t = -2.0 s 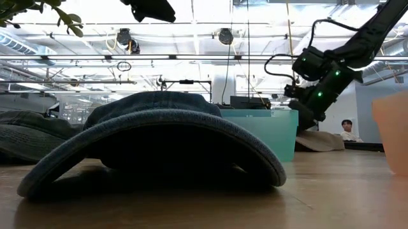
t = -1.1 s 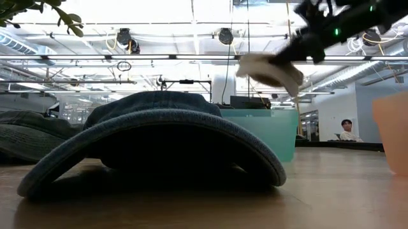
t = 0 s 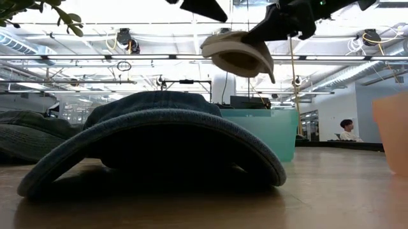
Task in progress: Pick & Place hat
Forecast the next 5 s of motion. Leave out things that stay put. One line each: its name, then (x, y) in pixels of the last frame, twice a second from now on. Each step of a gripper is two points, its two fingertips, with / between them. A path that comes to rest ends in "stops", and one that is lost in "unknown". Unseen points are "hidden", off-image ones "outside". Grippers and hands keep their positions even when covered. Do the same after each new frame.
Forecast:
beige baseball cap: (238, 53) (239, 57) (238, 57) (237, 57) (238, 58) (238, 57) (239, 59) (240, 62) (242, 66) (242, 66) (238, 56)
robot's left gripper: (227, 17)/(228, 19) (226, 16)/(229, 16) (226, 15)/(231, 15) (223, 11)/(228, 14) (227, 6)/(231, 11) (235, 3)/(238, 4) (236, 16)/(240, 16) (227, 24)/(226, 27) outside (163, 8)/(156, 4) outside
robot's right gripper: (243, 46)/(243, 46) (245, 49)/(245, 49) (245, 48)/(245, 48) (244, 49)/(244, 49) (245, 51)/(245, 51) (248, 50)/(248, 50) (245, 39)/(245, 39) (246, 43)/(246, 43) (252, 58)/(252, 58) (252, 60)/(252, 60) (245, 38)/(245, 38)

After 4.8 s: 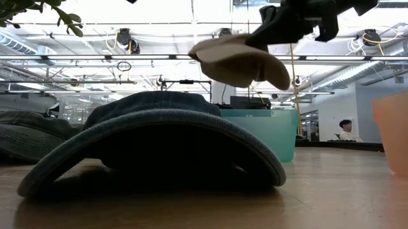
beige baseball cap: (238, 60) (237, 51) (234, 52) (227, 57) (225, 59) (225, 61) (225, 62) (226, 61) (220, 61) (194, 46) (163, 32)
robot's left gripper: (139, 3)/outside (210, 2)/outside (231, 16)/(231, 14) (236, 45)/(239, 48) (229, 53)/(232, 57) (225, 59)/(226, 61) (232, 54)/(234, 54) (232, 53)/(235, 54) (227, 57)/(227, 58) (195, 38)/(195, 39) (149, 26)/(148, 27)
robot's right gripper: (246, 48)/(246, 48) (247, 38)/(247, 38) (245, 40)/(245, 40) (237, 48)/(237, 48) (237, 51)/(237, 51) (236, 53)/(236, 53) (235, 50)/(235, 50) (234, 47)/(234, 47) (234, 37)/(233, 36) (255, 8)/(253, 8) (264, 9)/(262, 9)

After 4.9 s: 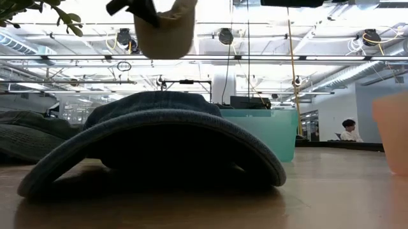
beige baseball cap: (166, 29) (150, 45) (133, 60) (117, 75) (116, 91) (116, 106) (116, 121) stops
robot's left gripper: (159, 26)/(158, 27) (131, 35)/(130, 35) (121, 48)/(120, 48) (111, 69)/(110, 69) (108, 79)/(107, 79) (105, 87)/(105, 87) (107, 90)/(102, 93) (108, 90)/(104, 92) (116, 80)/(114, 82) (122, 32)/(122, 31) outside
robot's right gripper: (264, 9)/(262, 9) (264, 9)/(263, 9) (264, 9)/(262, 8) (264, 9)/(262, 9) (264, 9)/(262, 9) (264, 9)/(262, 9) (264, 9)/(262, 9) (264, 9)/(262, 9) (264, 9)/(262, 9) (264, 8)/(262, 8) outside

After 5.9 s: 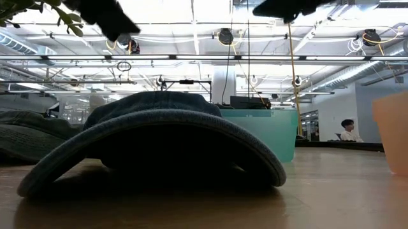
robot's left gripper: (141, 32)/(141, 32) (132, 46)/(125, 38) (124, 57)/(118, 50) (145, 33)/(142, 28) (149, 30)/(148, 25) outside outside outside outside stops
robot's right gripper: (254, 19)/(253, 20) (245, 22)/(245, 23) (247, 28)/(246, 29) (251, 12)/(245, 20) (212, 9)/(209, 18) (184, 13)/(181, 26) (173, 10)/(173, 28) (170, 63)/(169, 76) (173, 61)/(173, 77) (181, 81)/(180, 91) (187, 91)/(186, 99)

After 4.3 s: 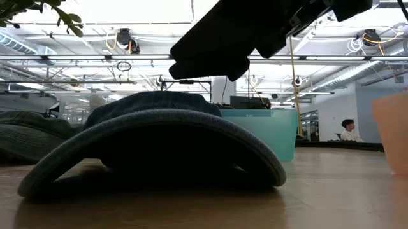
blue denim baseball cap: (153, 141) (153, 141) (150, 142) (148, 144) (148, 143) (248, 37) (362, 9) hidden hidden hidden hidden
robot's right gripper: (178, 71)/(177, 84) (185, 87)/(183, 95) (186, 88)/(185, 97) (175, 127)/(174, 132) (173, 123)/(173, 123) (258, 2)/(257, 3) outside outside outside outside outside

